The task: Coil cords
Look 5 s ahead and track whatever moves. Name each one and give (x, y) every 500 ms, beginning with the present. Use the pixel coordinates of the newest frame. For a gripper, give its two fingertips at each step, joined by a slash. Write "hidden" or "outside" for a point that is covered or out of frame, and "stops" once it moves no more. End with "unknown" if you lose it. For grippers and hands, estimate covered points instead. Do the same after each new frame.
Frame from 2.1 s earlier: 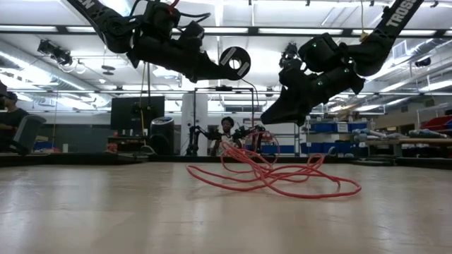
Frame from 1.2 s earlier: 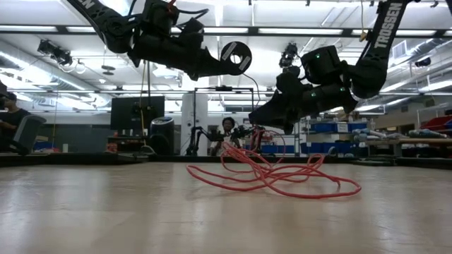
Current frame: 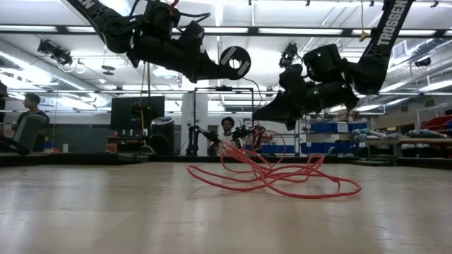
black cord spool: (235, 63) (232, 76) (232, 74) (234, 68) (234, 68) (235, 68) (235, 69) (235, 69) (235, 71) (233, 77) (232, 80)
robot's left gripper: (230, 76)/(230, 76) (225, 88)/(225, 88) (225, 87)/(225, 87) (229, 79)/(229, 79) (228, 80)/(228, 80) (230, 79)/(230, 79) (229, 80)/(229, 80) (230, 80)/(230, 80) (229, 84)/(229, 83) (226, 89)/(226, 89) (224, 92)/(224, 92)
robot's right gripper: (254, 116)/(254, 116) (262, 82)/(262, 82) (252, 66)/(252, 66) (242, 50)/(242, 50) (227, 51)/(227, 51) (221, 48)/(221, 48) (218, 43)/(218, 43) (219, 55)/(219, 55) (219, 70)/(219, 70) (219, 67)/(222, 67) (247, 61)/(248, 61)

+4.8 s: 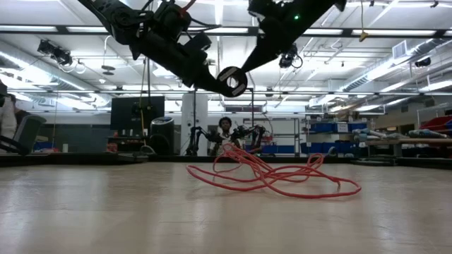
black cord spool: (232, 81) (234, 77) (241, 73) (244, 73) (246, 74) (245, 74) (244, 67) (242, 71) (242, 73) (242, 72) (244, 68)
robot's left gripper: (224, 92)/(224, 92) (227, 86)/(227, 86) (238, 84)/(238, 84) (238, 92)/(238, 92) (241, 86)/(241, 86) (240, 89)/(240, 89) (239, 78)/(239, 78) (236, 85)/(236, 85) (236, 86)/(236, 86) (235, 86)/(235, 86) (238, 79)/(238, 79)
robot's right gripper: (243, 70)/(244, 70) (231, 43)/(232, 43) (220, 40)/(222, 41) (232, 54)/(234, 56) (235, 33)/(236, 37) (267, 68)/(268, 69) (269, 101)/(269, 102) (266, 92)/(266, 95) (276, 104)/(276, 107) (279, 106)/(279, 110) (269, 108)/(270, 112)

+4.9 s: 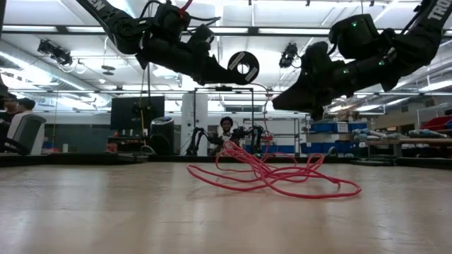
black cord spool: (244, 68) (243, 68) (243, 68) (239, 78) (238, 83) (240, 78) (243, 70) (245, 68) (246, 64) stops
robot's left gripper: (238, 80)/(238, 80) (238, 79)/(238, 79) (238, 80)/(238, 80) (233, 91)/(233, 91) (231, 93)/(231, 93) (233, 89)/(233, 89) (237, 82)/(237, 82) (239, 79)/(239, 79) (240, 76)/(240, 76) stops
robot's right gripper: (273, 104)/(274, 107) (256, 114)/(256, 118) (257, 119)/(257, 119) (273, 109)/(273, 109) (274, 76)/(274, 76) (254, 44)/(254, 44) (231, 53)/(231, 53) (229, 64)/(229, 64) (225, 59)/(225, 59) (225, 65)/(225, 65) (227, 66)/(227, 66)

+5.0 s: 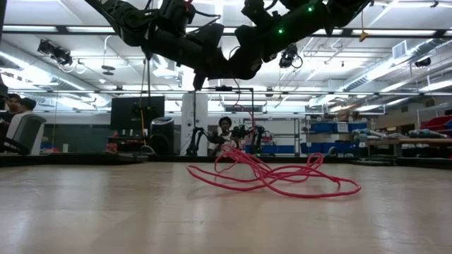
black cord spool: (245, 63) (247, 57) (246, 60) (239, 77) (241, 74) (245, 66) (247, 55) (246, 47) stops
robot's left gripper: (240, 75)/(240, 75) (240, 74)/(240, 74) (243, 66)/(243, 66) (232, 88)/(232, 88) (225, 99)/(225, 99) (236, 84)/(236, 84) (243, 66)/(243, 66) (242, 62)/(242, 62) (243, 56)/(243, 56) (244, 53)/(244, 53) (242, 58)/(242, 58)
robot's right gripper: (227, 66)/(227, 66) (234, 79)/(234, 79) (239, 81)/(240, 81) (267, 86)/(268, 85) (271, 98)/(273, 97) (262, 106)/(265, 108) (266, 104)/(267, 107) (264, 94)/(264, 98) (264, 93)/(264, 98) (258, 101)/(259, 106) (252, 96)/(253, 101)

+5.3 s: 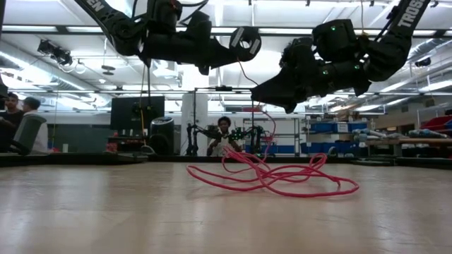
black cord spool: (245, 44) (245, 44) (241, 58) (235, 80) (237, 78) (239, 66) (241, 61) (234, 80) (234, 83) (239, 73) (239, 73)
robot's left gripper: (242, 58)/(242, 57) (242, 56)/(242, 55) (236, 77)/(236, 77) (230, 91)/(230, 91) (230, 90)/(230, 90) (235, 78)/(235, 78) (236, 73)/(236, 73) (228, 91)/(228, 91) (228, 94)/(228, 94) (234, 84)/(234, 84) (233, 85)/(234, 85)
robot's right gripper: (252, 92)/(252, 98) (253, 101)/(253, 104) (268, 111)/(268, 111) (276, 57)/(276, 57) (235, 37)/(235, 37) (221, 69)/(221, 69) (237, 95)/(237, 95) (268, 83)/(269, 83) (248, 83)/(250, 86) (226, 105)/(227, 110) (228, 112)/(228, 117)

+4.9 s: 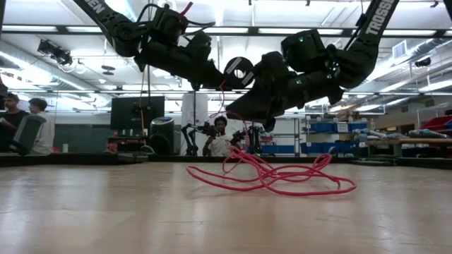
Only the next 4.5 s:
black cord spool: (239, 73) (239, 73) (239, 74) (242, 66) (244, 60) (244, 59) (243, 64) (240, 74) (237, 84) (237, 76)
robot's left gripper: (234, 85)/(234, 85) (233, 85)/(233, 85) (233, 86)/(233, 86) (236, 80)/(236, 80) (239, 73)/(239, 73) (240, 71)/(240, 71) (238, 78)/(238, 78) (231, 94)/(231, 94) (228, 95)/(228, 95) (231, 90)/(231, 90)
robot's right gripper: (227, 110)/(228, 115) (230, 112)/(230, 118) (228, 113)/(229, 119) (224, 107)/(226, 111) (223, 103)/(225, 106) (223, 102)/(224, 104) (237, 116)/(237, 116) (270, 101)/(270, 101) (268, 72)/(268, 72) (233, 60)/(233, 60)

